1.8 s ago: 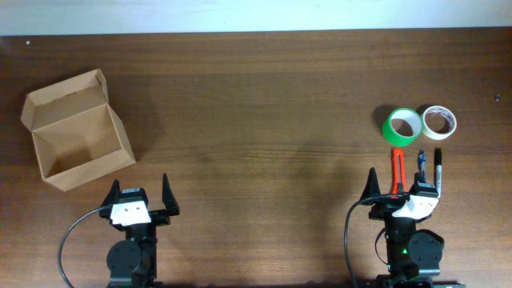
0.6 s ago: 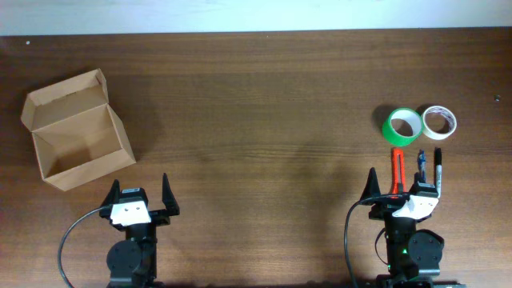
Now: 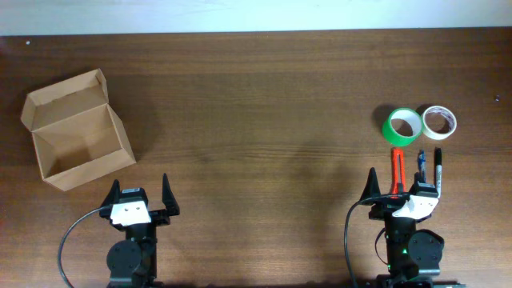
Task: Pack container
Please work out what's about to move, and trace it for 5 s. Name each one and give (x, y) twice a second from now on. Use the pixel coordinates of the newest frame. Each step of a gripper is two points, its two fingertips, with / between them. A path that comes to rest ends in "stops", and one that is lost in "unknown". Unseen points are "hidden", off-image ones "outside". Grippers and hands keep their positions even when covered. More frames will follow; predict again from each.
open cardboard box: (78, 130) (78, 130) (78, 130) (78, 130) (78, 130) (78, 130) (77, 124) (98, 92) (198, 62) (227, 81) (252, 102)
robot's left gripper: (119, 182)/(163, 175) (120, 183)/(163, 176) (72, 151)/(123, 136) (45, 83)/(98, 72) (81, 96)/(123, 88) (104, 135)/(128, 125) (123, 139)/(123, 139) (146, 95)/(146, 95) (267, 95)/(267, 95) (287, 126)/(287, 126) (287, 122)/(293, 121)
robot's right gripper: (374, 169)/(416, 174) (364, 174)/(404, 175) (379, 137)/(424, 143) (474, 80)/outside (485, 108)/outside (481, 110)/outside stops

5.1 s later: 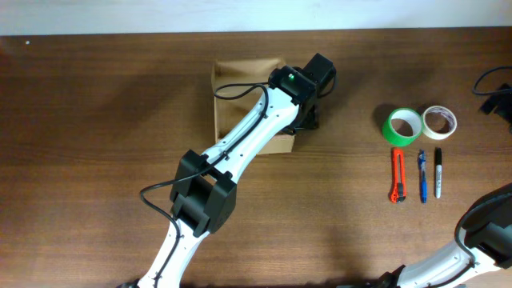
green tape roll: (402, 126) (402, 126) (402, 126) (402, 126) (402, 126) (401, 127) (398, 119) (361, 80) (264, 88) (255, 102) (245, 112)
orange box cutter: (398, 175) (398, 175) (398, 175) (398, 175) (398, 175) (399, 183) (403, 213) stops
robot's left gripper: (278, 123)/(302, 121) (267, 96)/(304, 95) (157, 47)/(197, 38) (38, 85)/(81, 65) (23, 96)/(65, 74) stops
robot's right gripper: (481, 110)/outside (481, 109)/outside (472, 96)/(498, 122) (400, 94)/(435, 108) (410, 115)/(441, 129) (404, 134)/(425, 145) (415, 134)/(415, 134) (377, 73)/(377, 73) (278, 78)/(278, 78) (271, 94)/(271, 94) (256, 101)/(256, 101)

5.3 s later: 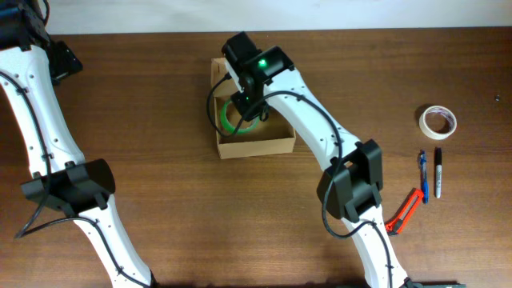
white tape roll: (438, 122) (438, 122) (438, 122) (438, 122) (438, 122) (438, 122) (438, 122) (435, 127) (410, 99) (340, 45) (256, 94)
robot's right gripper: (253, 108)/(253, 108) (253, 111)/(254, 111) (249, 115)/(254, 112) (261, 100)/(270, 94) (456, 68)/(482, 74) (455, 121)/(470, 134) (445, 126)/(456, 139) (440, 139)/(444, 144) (448, 121)/(448, 121) (342, 37)/(343, 36) (260, 94)/(260, 93)

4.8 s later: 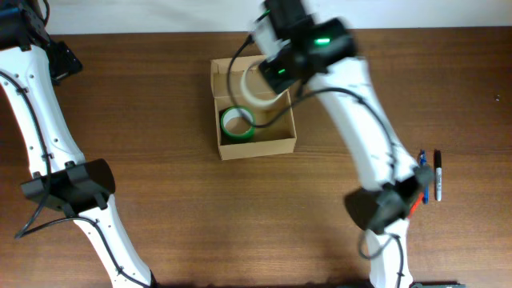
white tape roll: (264, 83) (244, 111) (237, 114) (236, 118) stops
robot's right gripper: (274, 74)/(274, 74) (254, 100)/(254, 100) (246, 103)/(246, 103) (245, 108)/(246, 108) (246, 116)/(256, 107) (366, 39)/(390, 33) (412, 156)/(427, 162) (398, 198)/(413, 207) (405, 219)/(417, 231) (402, 212)/(417, 225) (400, 208)/(413, 220)

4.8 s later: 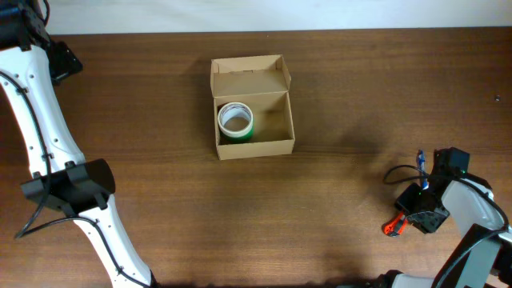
orange box cutter: (404, 214) (404, 214) (403, 213) (408, 194) (384, 132) (345, 79) (277, 107) (262, 117) (254, 126) (254, 133) (251, 136)
robot's right gripper: (399, 210)/(414, 223) (401, 208)/(410, 217) (402, 208)/(409, 214) (403, 201)/(408, 204) (395, 122)/(399, 123) (339, 74)/(343, 72) (276, 105)/(277, 102) (248, 114)/(249, 111) (252, 125)/(252, 122) (254, 131)/(254, 129) (251, 140)/(250, 127)

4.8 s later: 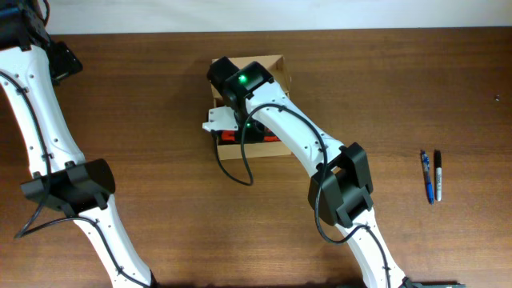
blue pen: (427, 177) hidden hidden (427, 177) (427, 177) (427, 177) (425, 177) (422, 177) (420, 176) (429, 151) (373, 115)
robot's right gripper: (250, 137)/(250, 131) (250, 135)/(251, 116) (329, 85)/(356, 53) (402, 144)/(430, 144) (410, 145)/(438, 147) (411, 164)/(436, 168) (412, 165)/(438, 168) (412, 170)/(426, 172) (417, 171)/(421, 172) (420, 167)/(421, 167) (406, 56)/(406, 56)

